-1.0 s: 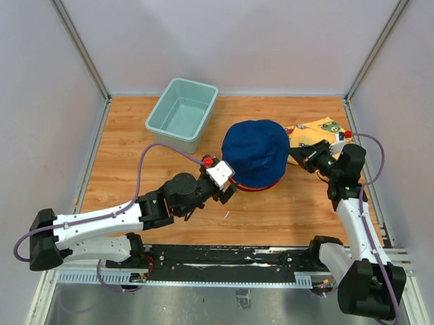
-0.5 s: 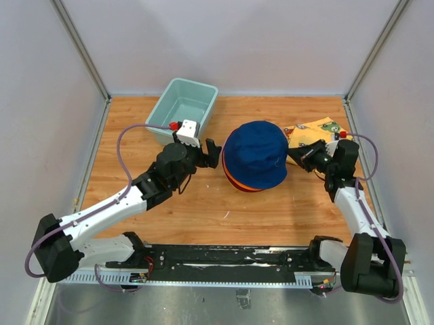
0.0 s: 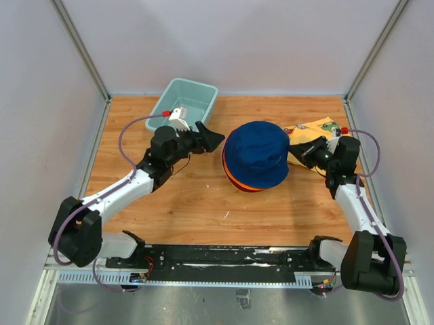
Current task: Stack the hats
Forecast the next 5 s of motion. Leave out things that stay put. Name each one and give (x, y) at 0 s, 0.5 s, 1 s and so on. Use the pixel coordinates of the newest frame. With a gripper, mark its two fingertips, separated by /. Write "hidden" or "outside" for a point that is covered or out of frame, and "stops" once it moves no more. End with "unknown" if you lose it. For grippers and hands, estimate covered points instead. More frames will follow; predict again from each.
robot's left gripper: (210, 136)/(224, 136) (223, 144)/(231, 142) (225, 144)/(231, 141) (227, 146)/(232, 142) (231, 145)/(231, 145) (229, 145)/(229, 145) (229, 146)/(229, 146) (229, 147)/(229, 147) (228, 152)/(228, 152) stops
robot's right gripper: (288, 147)/(288, 147) (288, 147)/(288, 147) (288, 146)/(288, 146) (288, 146)/(288, 146) (288, 146)/(288, 146) (287, 147)/(287, 147) (285, 151)/(285, 151) (284, 153)/(284, 153) (284, 160)/(284, 160) (286, 169)/(286, 169) (302, 156)/(307, 165)

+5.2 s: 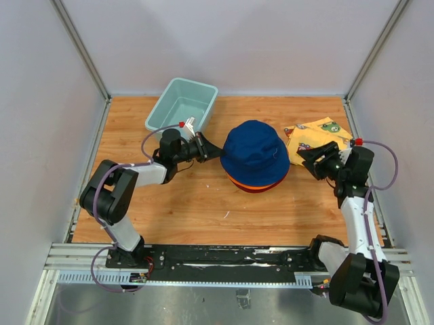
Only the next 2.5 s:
robot's left gripper: (225, 152)/(225, 152) (225, 152)/(225, 152) (226, 152)/(226, 152) (226, 151)/(226, 151) (219, 149)/(225, 146) (182, 105)/(196, 99)
robot's right gripper: (299, 152)/(303, 161) (287, 157)/(290, 166) (284, 161)/(284, 162) (284, 165)/(284, 166) (288, 154)/(293, 162) (302, 129)/(314, 140)

